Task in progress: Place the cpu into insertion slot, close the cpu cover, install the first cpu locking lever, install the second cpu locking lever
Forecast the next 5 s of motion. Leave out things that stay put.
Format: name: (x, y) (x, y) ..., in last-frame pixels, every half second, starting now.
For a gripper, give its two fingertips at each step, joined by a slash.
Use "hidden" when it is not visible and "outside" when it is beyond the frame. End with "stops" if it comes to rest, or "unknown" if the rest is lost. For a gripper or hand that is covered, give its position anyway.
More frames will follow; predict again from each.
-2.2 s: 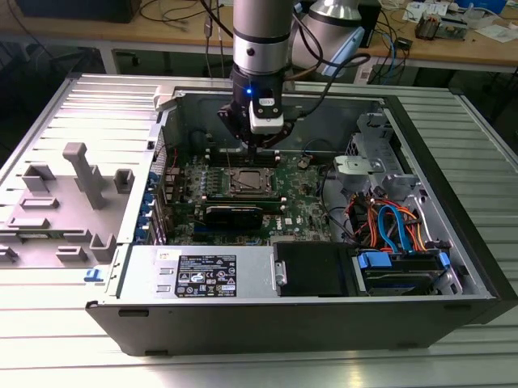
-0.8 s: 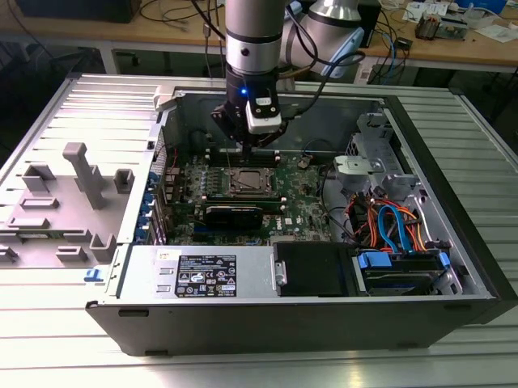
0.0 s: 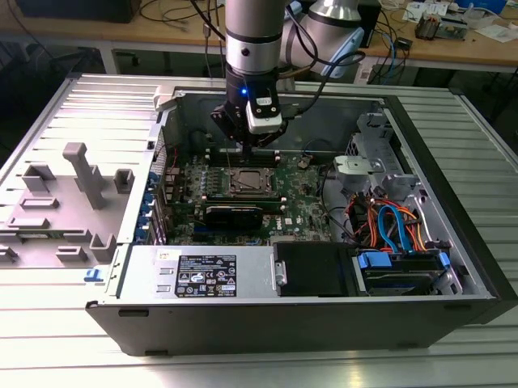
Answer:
gripper: (248, 159)/(248, 159) (248, 159)/(247, 159) (248, 159)/(248, 159) (248, 159)/(248, 159) (248, 159)/(248, 159) (248, 159)/(248, 159) (247, 159)/(247, 159) (243, 159)/(243, 159) (240, 159)/(240, 159) (236, 159)/(236, 159) (236, 159)/(235, 159)

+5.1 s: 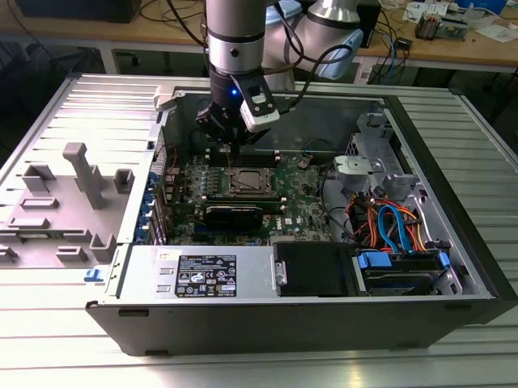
gripper: (236, 159)/(235, 159) (235, 159)/(235, 159) (234, 159)/(234, 159) (230, 159)/(230, 159) (229, 159)/(229, 159) (228, 159)/(228, 159) (223, 158)/(222, 158) (220, 157)/(219, 157) (219, 154)/(219, 154) (219, 149)/(219, 150) (220, 148)/(219, 148)

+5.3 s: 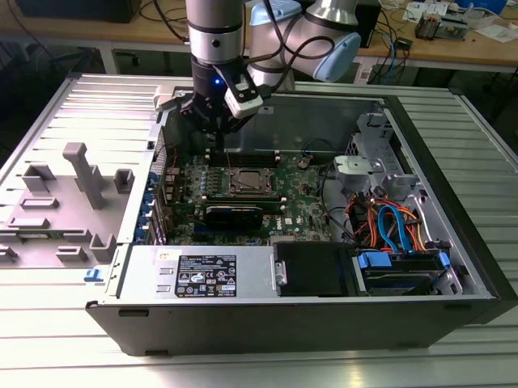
metal CPU locking lever: (228, 160) (229, 160) (230, 160) (230, 160) (231, 160) (234, 160) (238, 161) (243, 161) stops
gripper: (220, 148)/(220, 148) (223, 148)/(222, 148) (225, 148)/(225, 148) (226, 148)/(226, 148) (227, 148)/(227, 148) (228, 148)/(228, 149) stops

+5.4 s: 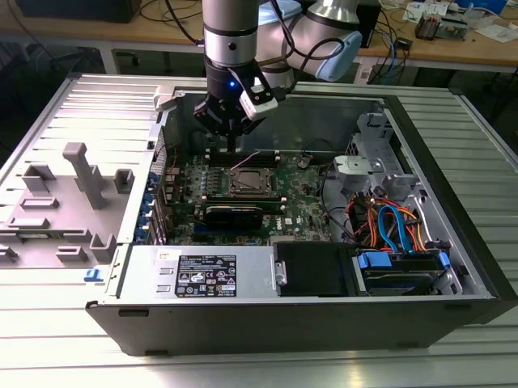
gripper: (232, 150)/(231, 150) (232, 150)/(231, 150) (233, 151)/(232, 151) (235, 154)/(234, 154) (237, 156)/(236, 156) (238, 157)/(238, 157) (243, 158)/(243, 158) stops

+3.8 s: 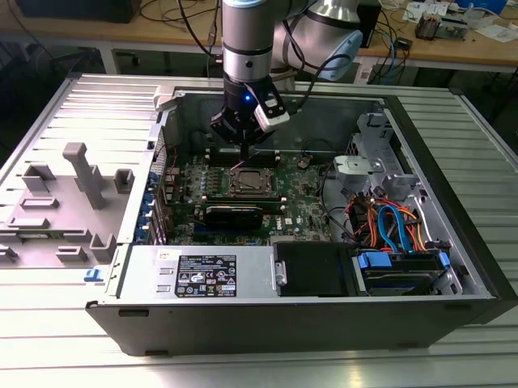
gripper: (244, 158)/(244, 158) (244, 158)/(244, 158) (244, 159)/(244, 159) (245, 160)/(244, 160) (247, 161)/(246, 161) (248, 162)/(248, 162) (250, 162)/(250, 162) (252, 163)/(252, 163) (255, 163)/(254, 163) stops

